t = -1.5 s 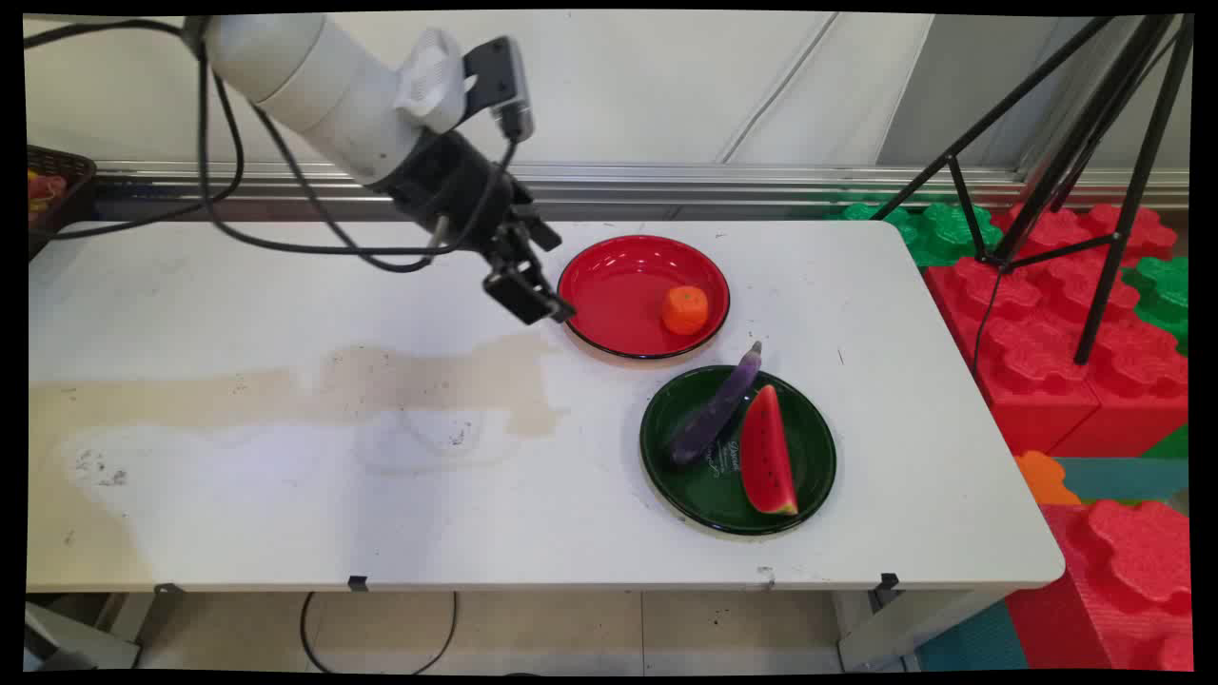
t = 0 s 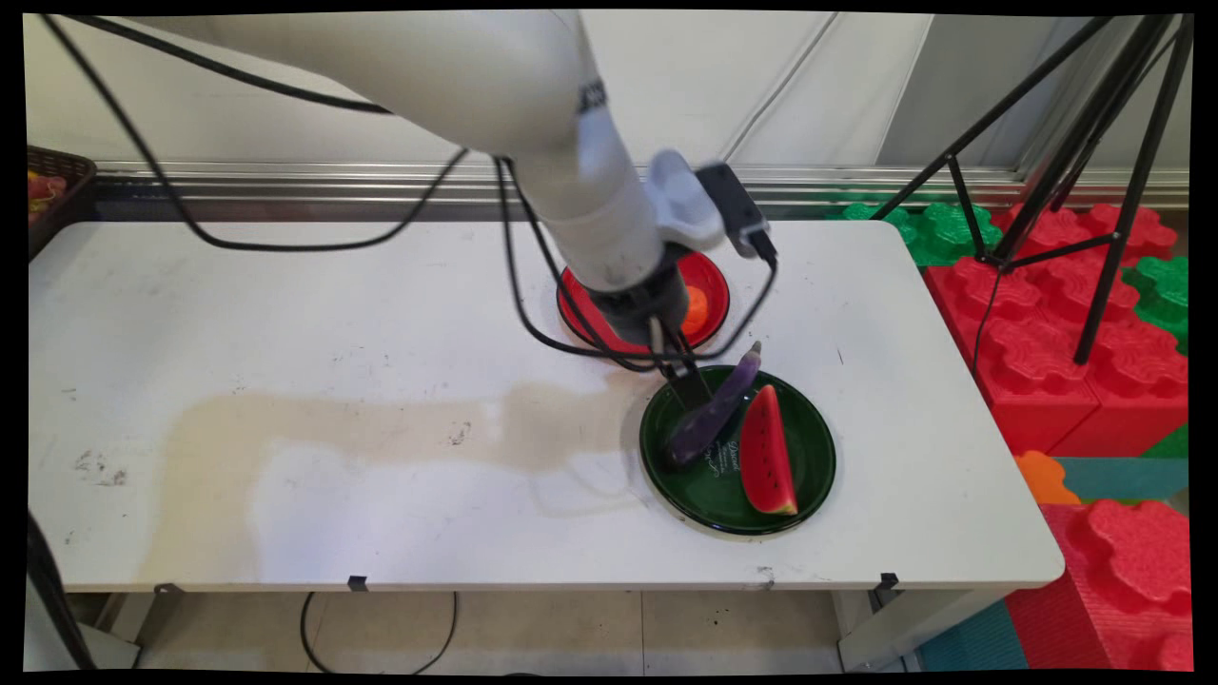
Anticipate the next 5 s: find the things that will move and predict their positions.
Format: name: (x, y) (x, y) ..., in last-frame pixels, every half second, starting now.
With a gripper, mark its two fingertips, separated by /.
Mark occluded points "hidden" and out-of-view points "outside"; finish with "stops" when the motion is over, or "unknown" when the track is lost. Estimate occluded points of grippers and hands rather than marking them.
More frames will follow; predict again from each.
purple eggplant: (714, 409) (713, 408) (712, 408) (712, 406) (712, 386) (701, 303) (673, 222) (643, 188) (633, 207) (632, 243) (632, 260)
robot gripper: (700, 407)/(679, 362) (709, 415)/(687, 373) (719, 423)/(695, 385) (727, 428)/(702, 394) (723, 403)/(700, 371) (713, 322)/(690, 288) (685, 240)/(661, 207) (655, 204)/(631, 173) (643, 222)/(621, 192) (641, 256)/(620, 228) (640, 273)/(620, 245)

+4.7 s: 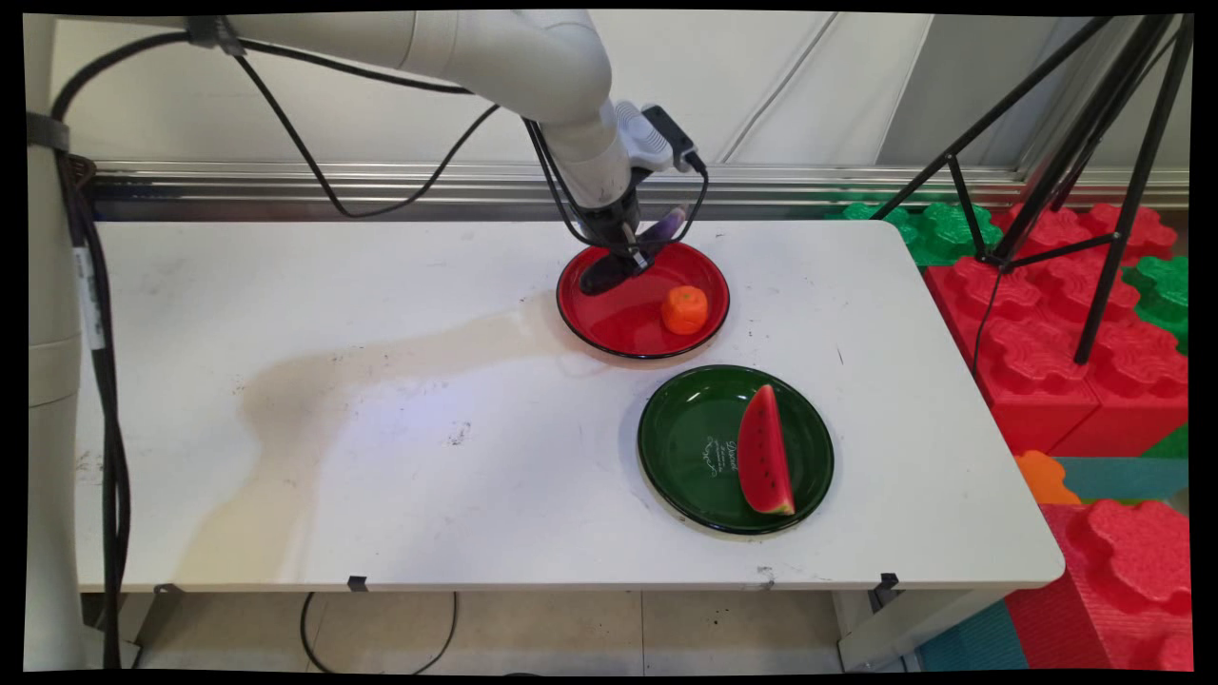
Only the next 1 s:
purple eggplant: (632, 253) (631, 264) (624, 280)

